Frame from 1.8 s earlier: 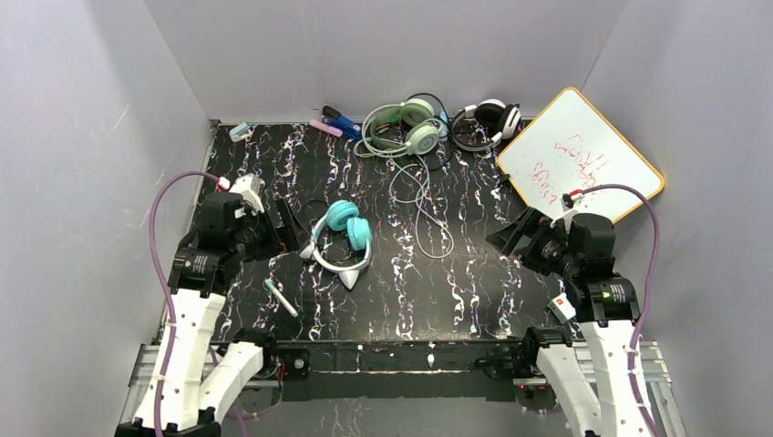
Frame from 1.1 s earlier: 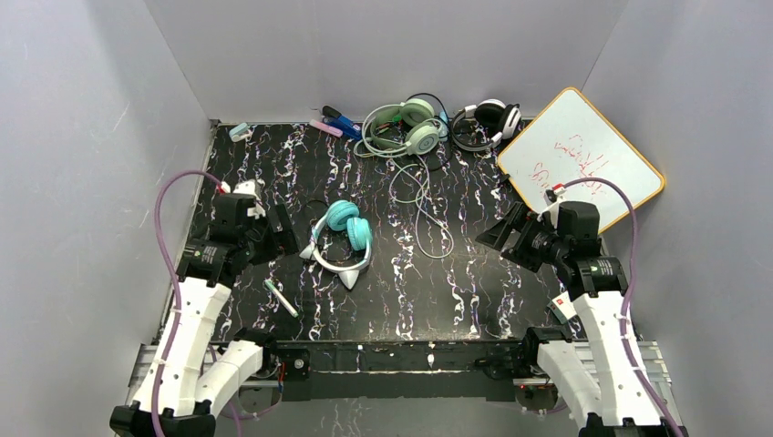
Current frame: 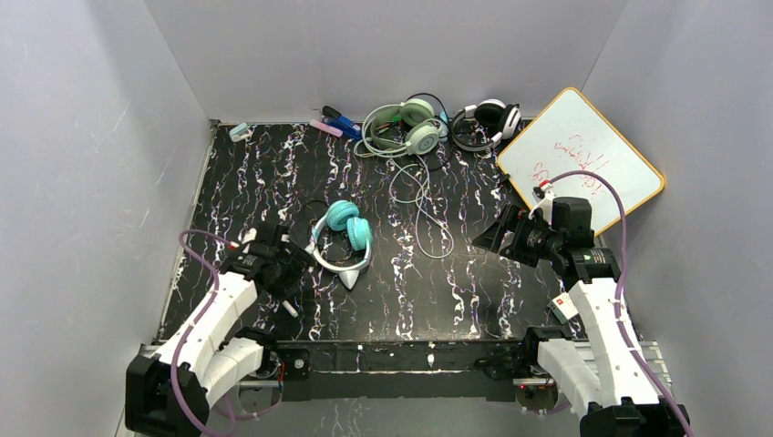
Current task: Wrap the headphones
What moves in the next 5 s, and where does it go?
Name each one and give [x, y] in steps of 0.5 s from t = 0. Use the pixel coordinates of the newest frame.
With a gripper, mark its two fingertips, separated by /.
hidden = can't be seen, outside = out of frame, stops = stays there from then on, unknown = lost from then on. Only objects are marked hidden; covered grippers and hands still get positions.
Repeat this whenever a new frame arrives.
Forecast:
teal cat-ear headphones: [338, 241] [338, 241] [338, 241] [350, 241] [364, 241] [379, 241] [386, 242] [393, 242] [398, 244] [393, 253] [384, 266]
robot's left gripper: [296, 288]/[312, 265] [303, 280]/[321, 259] [317, 272]/[331, 258] [322, 255]/[324, 254] [327, 231]/[329, 231] [346, 238]/[348, 239] [355, 246]/[357, 246] [370, 241]/[372, 242] [377, 242]/[379, 242] [380, 241]/[381, 241] [362, 267]/[364, 268]
robot's right gripper: [474, 240]/[500, 250] [474, 242]/[500, 252] [474, 240]/[499, 250] [473, 240]/[497, 249] [464, 236]/[482, 241] [462, 224]/[478, 226] [444, 189]/[459, 184] [421, 231]/[429, 215] [401, 237]/[404, 210] [383, 216]/[383, 216] [434, 114]/[434, 114]

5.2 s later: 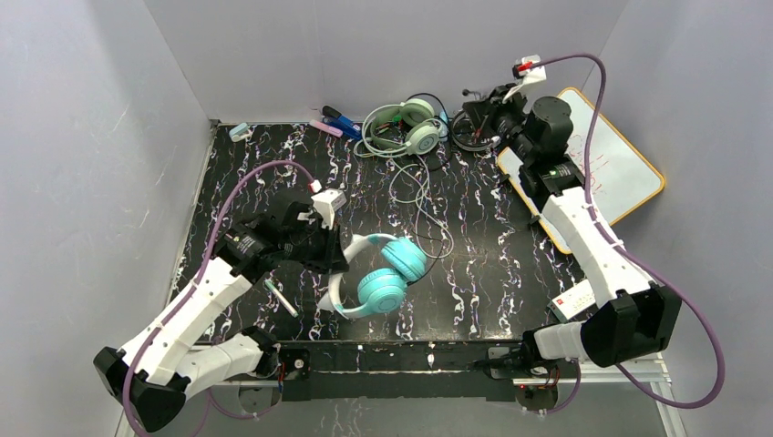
teal cat-ear headphones: [374, 275] [356, 247] [338, 220] [335, 214] [335, 214] [333, 214] [332, 216] [337, 214] [344, 196] [349, 173] [354, 164]
robot's left gripper: [347, 267]/[348, 267] [288, 214]/[291, 214] [285, 205]/[287, 205] [294, 212]/[297, 212] [298, 215]/[300, 215] [289, 215]/[292, 214] [284, 216]/[287, 216] [286, 215]/[289, 214] [295, 203]/[297, 203] [304, 187]/[306, 186] [308, 182]/[311, 181]
robot's right gripper: [465, 103]/[465, 103] [472, 174]/[472, 174] [413, 220]/[434, 215] [382, 213]/[401, 203] [339, 204]/[339, 204] [344, 205]/[344, 205] [381, 220]/[401, 215] [412, 260]/[441, 244] [383, 288]/[403, 268] [364, 271]/[382, 248] [349, 249]/[370, 221]

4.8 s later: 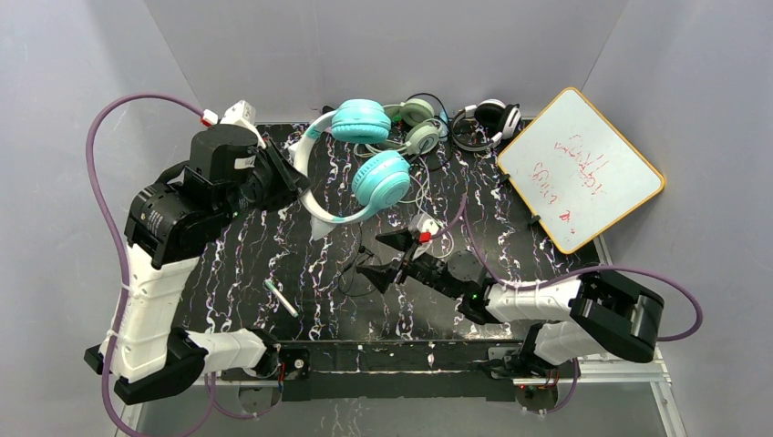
teal cat-ear headphones: [354, 165] [355, 163] [351, 162] [351, 196] [351, 234] [349, 243] [363, 238] [382, 245] [395, 249] [404, 251] [408, 254]
robot's left gripper: [308, 183]/[310, 181] [310, 183]/[313, 181] [306, 181]/[309, 179] [302, 196]/[304, 196] [314, 227]/[317, 227] [309, 232]/[312, 232] [326, 227]/[329, 228] [347, 234]/[349, 234] [359, 236]/[361, 237] [373, 237]/[375, 238] [378, 238]/[380, 239]
robot's right gripper: [356, 263]/[375, 235] [349, 227]/[372, 202] [346, 217]/[354, 207] [387, 196]/[387, 196] [435, 156]/[435, 156] [395, 150]/[395, 150] [365, 164]/[365, 164] [367, 143]/[367, 143] [368, 148]/[368, 148] [386, 150]/[386, 150] [401, 155]/[401, 155]

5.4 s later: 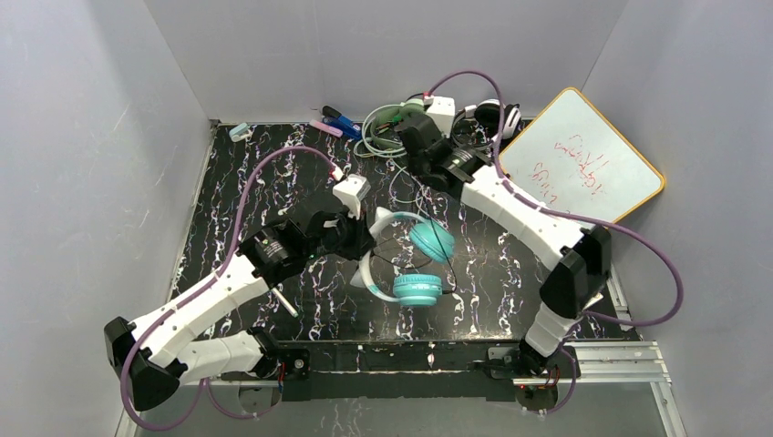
teal cat-ear headphones: [406, 257] [388, 248] [370, 238] [370, 227] [370, 217] [369, 220] [367, 235] [376, 242] [392, 236] [395, 240] [391, 249]
robot's left gripper: [374, 242]/[376, 243] [349, 249]/[352, 250] [328, 229]/[331, 229] [328, 226]/[330, 226] [326, 220]/[328, 219] [326, 221]/[329, 220] [321, 228]/[324, 228] [336, 231]/[338, 232] [359, 225]/[361, 225] [364, 229]/[367, 230] [357, 234]/[359, 235]
robot's right gripper: [422, 158]/[423, 158] [430, 172]/[450, 168] [433, 222]/[462, 211] [436, 232]/[463, 221] [428, 253]/[446, 234] [417, 252]/[425, 239] [431, 212]/[431, 212] [419, 180]/[419, 180] [393, 173]/[393, 173] [392, 165]/[392, 165] [387, 176]/[387, 176]

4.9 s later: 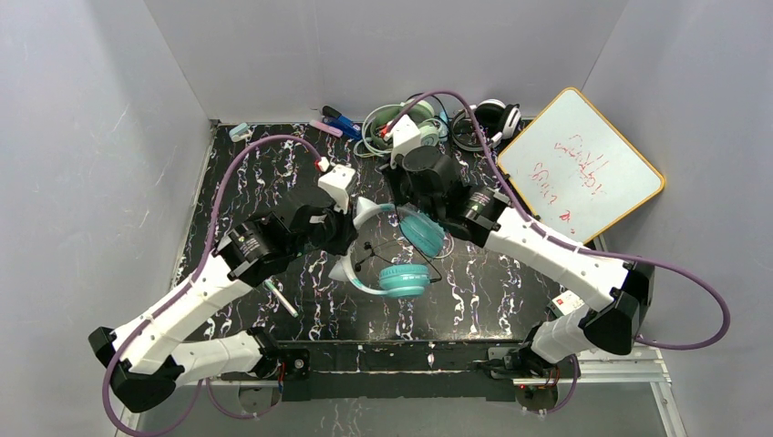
teal cat-ear headphones: [390, 249] [391, 261] [395, 246] [399, 232] [401, 218] [398, 208] [394, 201] [387, 199] [377, 201] [363, 213] [358, 226]
robot's left gripper: [356, 233]/[358, 234] [359, 237]/[361, 238] [354, 217]/[356, 218] [354, 216]/[356, 216] [360, 211]/[363, 211] [348, 202]/[350, 202] [353, 196]/[356, 195] [339, 191]/[341, 191] [330, 199]/[333, 198] [315, 209]/[318, 209] [314, 215]/[317, 215]
robot's right gripper: [387, 174]/[387, 174] [402, 192]/[406, 189] [391, 228]/[407, 206] [390, 230]/[408, 204] [389, 224]/[393, 217] [405, 248]/[405, 248] [388, 281]/[388, 281] [386, 273]/[386, 273] [377, 250]/[377, 248] [367, 231]/[368, 229] [365, 214]/[365, 214]

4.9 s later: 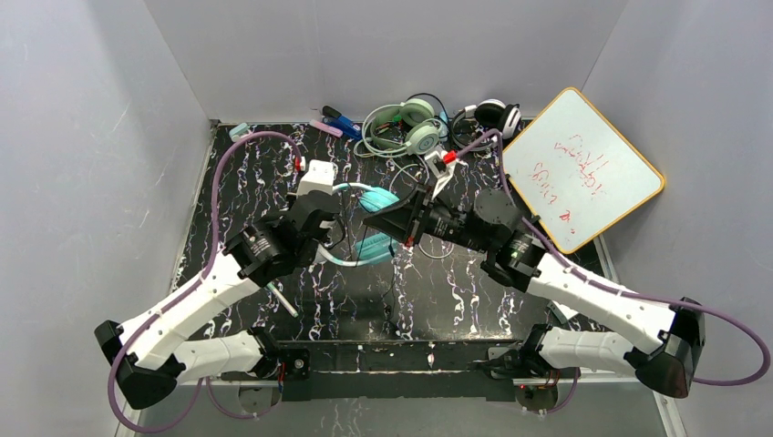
teal cat-ear headphones: [359, 225] [354, 240] [358, 255] [367, 261] [376, 251] [386, 236] [387, 215] [382, 196] [377, 187] [386, 187] [392, 179]
robot's left gripper: [313, 214]/[316, 215] [314, 220]/[316, 221] [325, 232]/[327, 233] [332, 242]/[334, 244] [343, 231]/[345, 232] [346, 218]/[348, 218] [347, 204]/[350, 205] [338, 188]/[341, 188] [328, 183]/[331, 182] [342, 185]/[345, 185] [347, 175]/[350, 175]
robot's right gripper: [365, 216]/[365, 216] [376, 219]/[376, 219] [393, 219]/[394, 218] [409, 206]/[411, 203] [407, 224]/[410, 221] [400, 231]/[407, 221] [393, 235]/[399, 225] [392, 251]/[393, 248] [392, 262]/[394, 255] [387, 242]/[395, 229] [385, 229]/[404, 206]

